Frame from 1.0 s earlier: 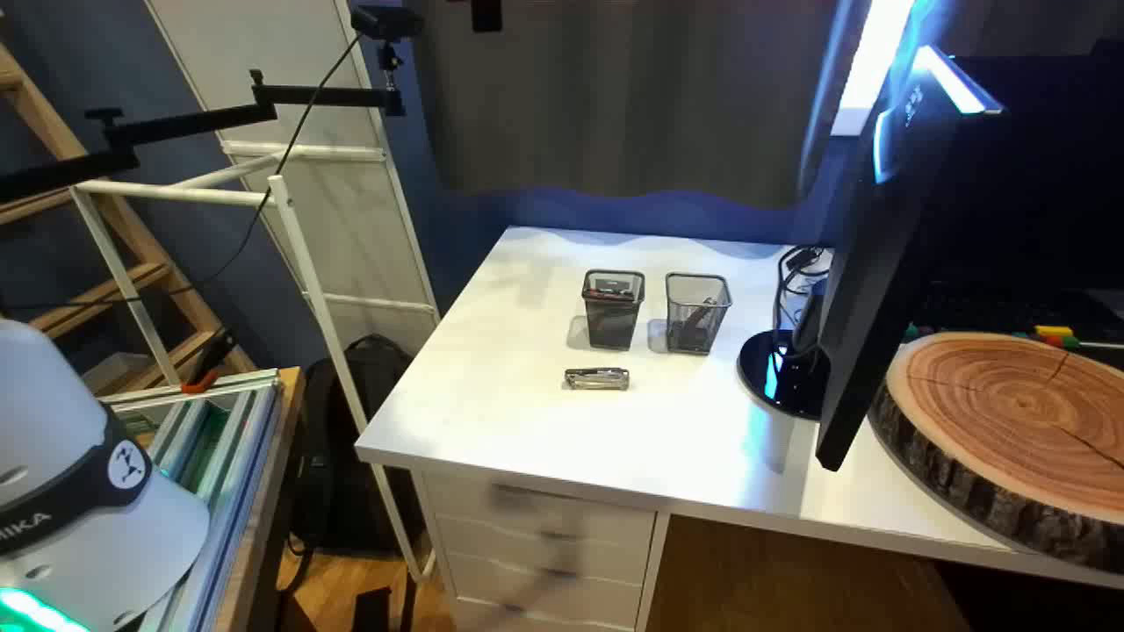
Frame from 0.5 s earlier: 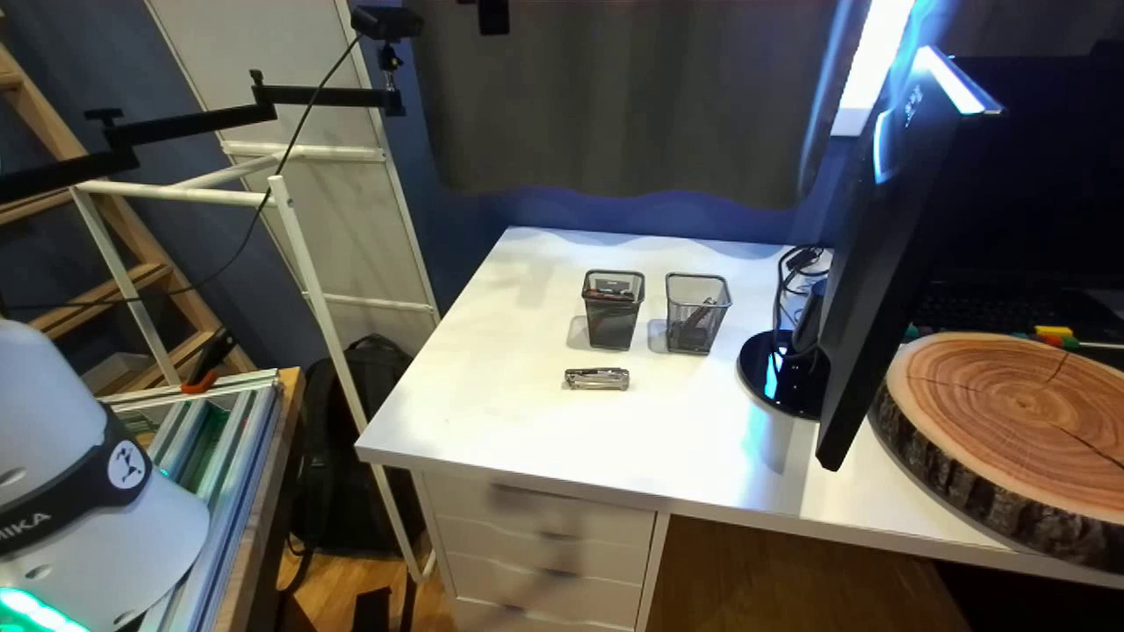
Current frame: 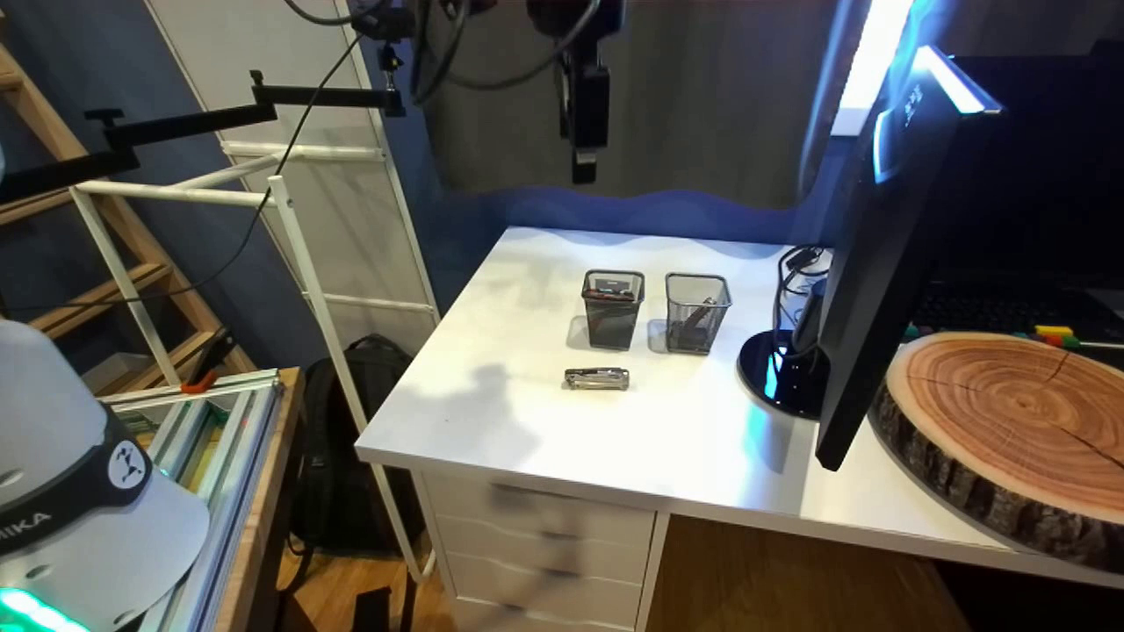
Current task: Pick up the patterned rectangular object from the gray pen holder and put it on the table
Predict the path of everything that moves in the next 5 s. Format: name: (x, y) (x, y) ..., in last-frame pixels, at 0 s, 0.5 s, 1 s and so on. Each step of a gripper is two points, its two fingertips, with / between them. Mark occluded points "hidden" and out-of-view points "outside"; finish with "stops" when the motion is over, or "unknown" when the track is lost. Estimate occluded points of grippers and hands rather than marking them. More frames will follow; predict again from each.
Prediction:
chevron-patterned rectangular object: (611, 314) (611, 314) (611, 314) (611, 314) (611, 314) (611, 314) (611, 314) (608, 309) (592, 304) (590, 307) (600, 275)
gripper: (585, 184)/(573, 142) (572, 218)/(561, 177) (606, 297)/(606, 253) (619, 303)/(620, 268) (609, 298)/(611, 282) (604, 306)/(607, 286) (604, 303)/(606, 294) (601, 297)/(603, 288) (585, 295)/(587, 286) (581, 297)/(583, 290) (587, 286)/(587, 279)

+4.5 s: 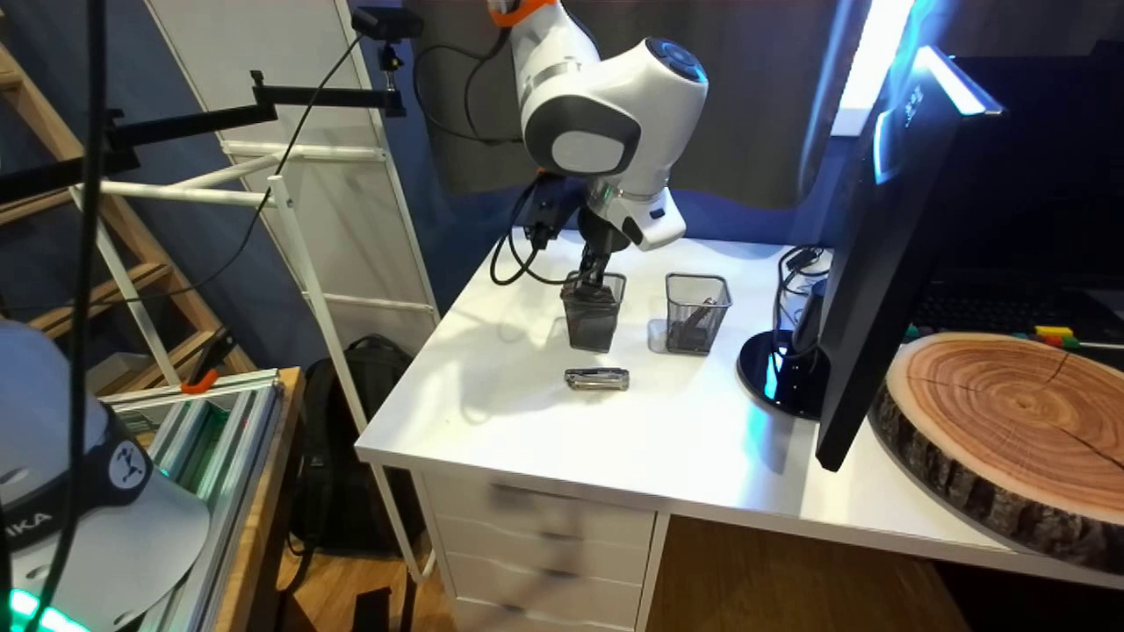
chevron-patterned rectangular object: (590, 307) (601, 273) (611, 238) (624, 212) (642, 225) (639, 268) (640, 311) (654, 347) (669, 363) (677, 379) (682, 389)
gripper: (581, 297)/(583, 290) (588, 283)/(589, 277) (604, 227)/(604, 220) (619, 205)/(618, 198) (643, 224)/(642, 216) (639, 286)/(642, 278) (626, 303)/(627, 294) (635, 342)/(637, 332) (656, 365)/(657, 354) (667, 384)/(667, 374) (673, 388)/(673, 378)

